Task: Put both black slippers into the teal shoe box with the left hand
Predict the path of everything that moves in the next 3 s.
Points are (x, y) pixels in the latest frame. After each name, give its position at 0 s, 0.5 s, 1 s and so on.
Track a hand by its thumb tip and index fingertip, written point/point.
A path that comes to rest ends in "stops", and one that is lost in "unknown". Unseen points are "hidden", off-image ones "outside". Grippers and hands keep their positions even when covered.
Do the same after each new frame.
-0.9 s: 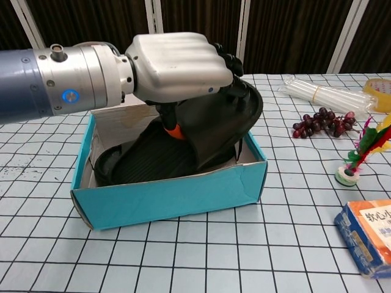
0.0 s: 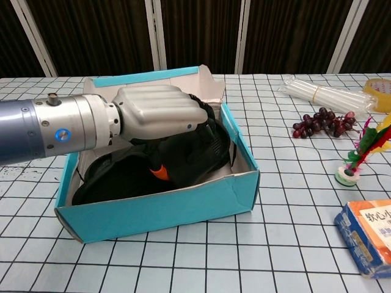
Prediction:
black slipper: (155, 168) (145, 176) (144, 175) (143, 170) stops
black slipper: (155, 167) (146, 173) (143, 176) stops
teal shoe box: (157, 157) (150, 162) (147, 163) stops
silver five-fingered robot hand: (169, 179)/(214, 136) (170, 186)/(208, 148) (171, 181)/(209, 139) (160, 157)/(214, 114) (112, 138)/(187, 93) (65, 138)/(153, 94) outside

